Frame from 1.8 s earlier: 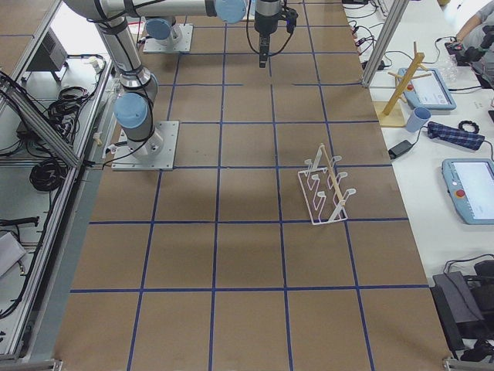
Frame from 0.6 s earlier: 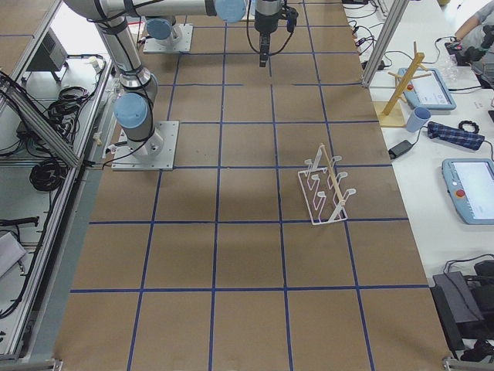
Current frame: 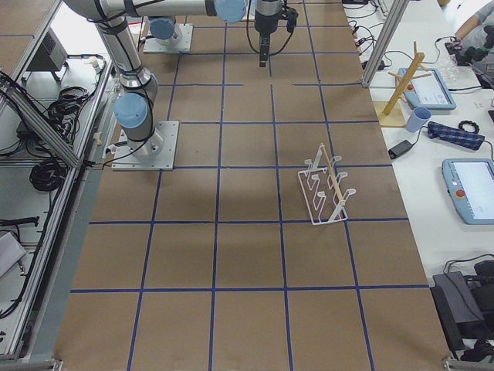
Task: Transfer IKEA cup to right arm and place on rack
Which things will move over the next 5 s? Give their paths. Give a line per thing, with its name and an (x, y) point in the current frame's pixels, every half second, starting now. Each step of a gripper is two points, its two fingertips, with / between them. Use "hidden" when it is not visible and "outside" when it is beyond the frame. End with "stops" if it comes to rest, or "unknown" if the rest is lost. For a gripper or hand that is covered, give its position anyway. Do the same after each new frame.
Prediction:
robot's left gripper: outside outside outside outside outside outside outside/(256, 1) (259, 1)/(257, 3) outside outside outside
robot's right gripper: (263, 51)/(262, 67) (263, 51)/(262, 67) (263, 52)/(262, 67) (263, 51)/(262, 67) (262, 48)/(262, 65) (262, 48)/(261, 64) (261, 49)/(261, 65) (260, 50)/(260, 66) (260, 51)/(260, 67) (262, 48)/(266, 64) (265, 37)/(273, 55)

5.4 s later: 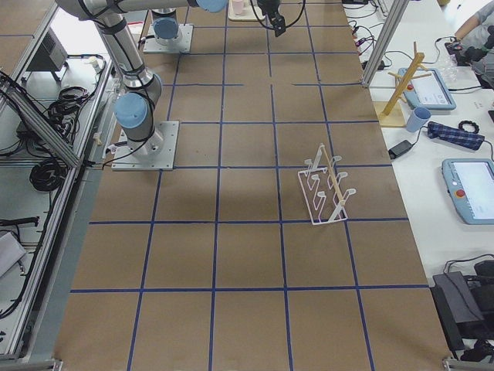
robot's left gripper: (271, 2)/(271, 2) (270, 13)/(270, 13) (272, 9)/(272, 8) (263, 6)/(263, 5) (254, 7)/(254, 6) (253, 3)/(253, 3) (251, 2)/(251, 2) stops
robot's right gripper: (266, 15)/(278, 34) outside/(285, 14) (274, 0)/(294, 16) outside/(291, 4) outside/(287, 8) outside/(274, 9) outside/(264, 5) stops

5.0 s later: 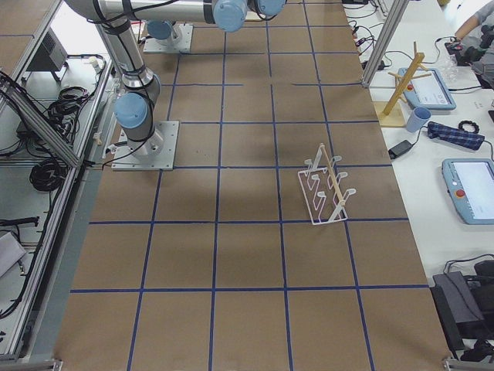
light blue cup: hidden hidden hidden hidden (245, 15) (250, 43) (258, 77) (273, 104) (288, 132) (300, 151) (306, 155)
robot's left gripper: (249, 1)/(249, 0) (249, 1)/(249, 0) (249, 1)/outside (248, 7)/outside (247, 11)/outside (249, 14)/(254, 3) (254, 4)/(258, 4) outside stops
robot's right gripper: outside/(261, 3) (240, 1)/(257, 3) (240, 0)/(256, 3) outside/(256, 2) (237, 10)/(253, 13) (242, 43)/(259, 46) (249, 82)/(266, 87) (263, 118)/(281, 124) (283, 140)/(301, 145) (292, 147)/(310, 152) (299, 152)/(317, 155)

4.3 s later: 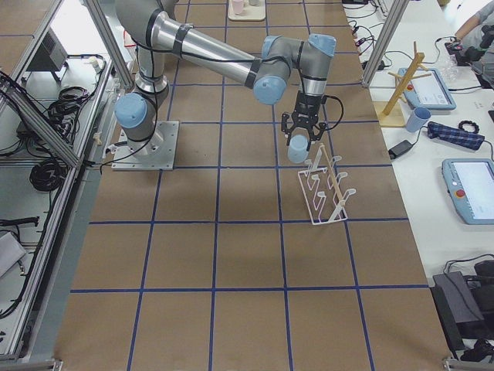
light blue cup: (298, 149) (303, 153) (309, 157) (307, 161) (305, 165) (303, 168) stops
robot's right gripper: (290, 146)/(308, 150) (297, 150)/(315, 154) (300, 154)/(318, 158) (301, 155)/(319, 158) (300, 154)/(323, 158) (303, 144)/(329, 148) (296, 104)/(320, 109) (270, 62)/(286, 74) (267, 55)/(274, 69) (272, 52)/(275, 67) (266, 51)/(268, 67)

